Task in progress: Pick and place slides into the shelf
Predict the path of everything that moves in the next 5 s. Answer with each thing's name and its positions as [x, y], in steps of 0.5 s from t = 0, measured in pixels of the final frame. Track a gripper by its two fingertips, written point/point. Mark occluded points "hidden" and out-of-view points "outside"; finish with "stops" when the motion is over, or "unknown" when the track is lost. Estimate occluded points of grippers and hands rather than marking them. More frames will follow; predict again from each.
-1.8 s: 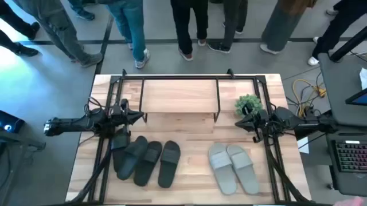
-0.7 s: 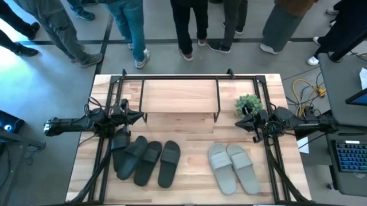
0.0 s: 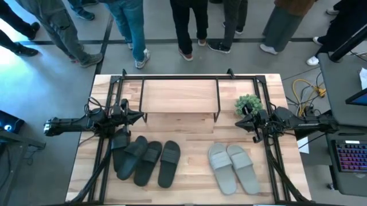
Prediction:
robot's left gripper: [145, 115]/[145, 115] [145, 114]/[145, 114] [134, 100]/[134, 100] [112, 87]/[112, 87] [138, 88]/[138, 88] [138, 97]/[138, 97] [133, 110]/[133, 110] [128, 144]/[128, 144] [134, 166]/[134, 166] [129, 153]/[130, 160] [130, 148]/[131, 155]
robot's right gripper: [235, 124]/[235, 124] [243, 115]/[243, 115] [241, 101]/[241, 101] [245, 96]/[245, 96] [243, 101]/[242, 100] [240, 94]/[240, 93] [245, 94]/[247, 93] stops

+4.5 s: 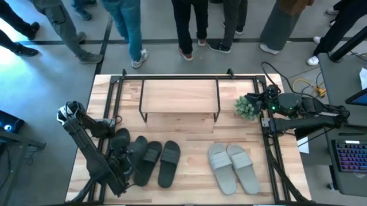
black slide sandal: [132, 158] [132, 158] [133, 158] [134, 157] [133, 152] [146, 131] [168, 102] [176, 96] stops
robot's left gripper: [129, 153]/[130, 160] [130, 148]/[131, 155] [133, 149]/[133, 150] [133, 147]/[133, 147] [133, 141]/[133, 141] [146, 111]/[146, 111] [167, 87]/[167, 87] [174, 86]/[175, 89] [165, 85]/[168, 92] [157, 90]/[161, 95] [150, 97]/[153, 102]
robot's right gripper: [244, 96]/[246, 94] [244, 96]/[246, 95] [244, 96]/[246, 95] [245, 97]/[247, 96] [245, 97]/[247, 96] [246, 95]/[248, 94] [246, 95]/[248, 93] [244, 96]/[247, 94] [232, 105]/[234, 102] [208, 95]/[211, 91] [185, 97]/[188, 94]

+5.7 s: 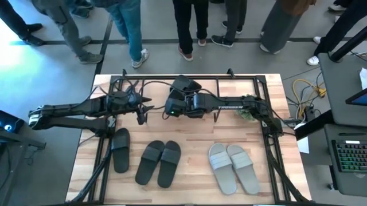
black slide sandal: [178, 96] [178, 96] [177, 94] [177, 93] [184, 95] [201, 96] [211, 98] [214, 99] [216, 98] [217, 96] [217, 95]
wooden shelf with black frame: [180, 98] [180, 98] [180, 98] [180, 98] [184, 99] [184, 99] [185, 99] [188, 99] stops
robot's left gripper: [151, 99]/[153, 105] [153, 100]/[155, 106] [152, 100]/[155, 106] [153, 101]/[155, 107] [153, 100]/[155, 106] [153, 99]/[155, 105] [153, 98]/[155, 104] [154, 94]/[157, 99] [158, 95]/[160, 101] stops
robot's right gripper: [178, 94]/[181, 90] [181, 93]/[185, 86] [182, 91]/[186, 85] [182, 87]/[185, 83] [191, 88]/[191, 88] [211, 85]/[211, 85] [214, 90]/[214, 89] [219, 90]/[219, 90] [220, 89]/[221, 85] [219, 88]/[221, 82] [221, 93]/[223, 87]

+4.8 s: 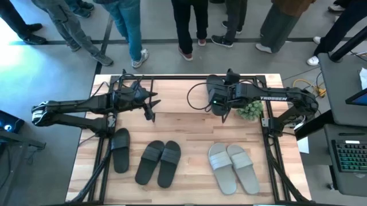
robot's left gripper: [157, 93]/[160, 99] [157, 94]/[160, 99] [144, 92]/[147, 97] [126, 104]/[128, 109] [124, 105]/[125, 111] [122, 111]/[123, 117] [131, 110]/[131, 113] [138, 133]/[138, 136] [123, 149]/[124, 152] [118, 151]/[122, 159] [115, 141]/[120, 148]
robot's right gripper: [224, 91]/[225, 85] [223, 94]/[225, 87] [195, 101]/[196, 95] [188, 114]/[188, 108] [183, 132]/[184, 125] [184, 139]/[185, 133] [190, 118]/[192, 111] [200, 106]/[202, 99] [203, 102]/[205, 95] [206, 100]/[208, 93] [219, 98]/[220, 91]

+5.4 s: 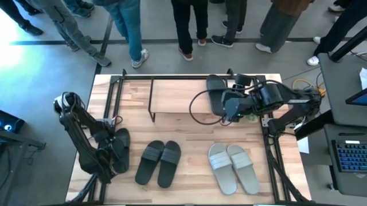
black slide sandal: [120, 151] [120, 151] [122, 149] [126, 157] [142, 143] [159, 113] [167, 99] stops
robot's left gripper: [117, 143]/[121, 150] [118, 143]/[122, 149] [120, 142]/[121, 143] [125, 149]/[125, 149] [140, 138]/[140, 138] [156, 96]/[156, 96] [164, 89]/[164, 89] [166, 85]/[168, 90] [165, 86]/[168, 95] [148, 92]/[153, 99] [133, 96]/[138, 102]
robot's right gripper: [225, 97]/[227, 90] [230, 96]/[232, 90] [228, 97]/[231, 90] [228, 96]/[231, 89] [227, 95]/[230, 88] [221, 94]/[225, 88] [221, 95]/[224, 89] [222, 96]/[225, 89] [223, 97]/[226, 91] [203, 106]/[205, 100] [171, 101]/[173, 95]

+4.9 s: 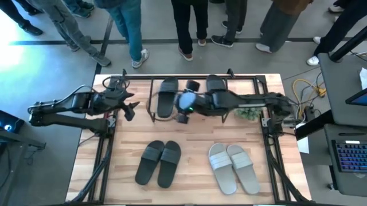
black slide sandal: [167, 97] [167, 97] [168, 97] [171, 96] [180, 93] [180, 94] [180, 95] [185, 95] [193, 94] [198, 94] [200, 94]
robot's left gripper: [134, 95]/[139, 102] [130, 94]/[134, 101] [125, 93]/[130, 100] [126, 93]/[130, 100] [126, 91]/[131, 98] [127, 91]/[132, 98] [127, 91]/[132, 97] [128, 91]/[133, 97] [133, 91]/[139, 97] [140, 91]/[145, 98] [151, 93]/[155, 100]
robot's right gripper: [175, 102]/[177, 95] [166, 96]/[167, 90] [169, 91]/[170, 86] [172, 88]/[172, 87] [187, 83]/[187, 83] [177, 87]/[177, 87] [177, 86]/[177, 86] [195, 85]/[195, 85] [197, 85]/[197, 85] [199, 82]/[199, 82] [203, 87]/[203, 86]

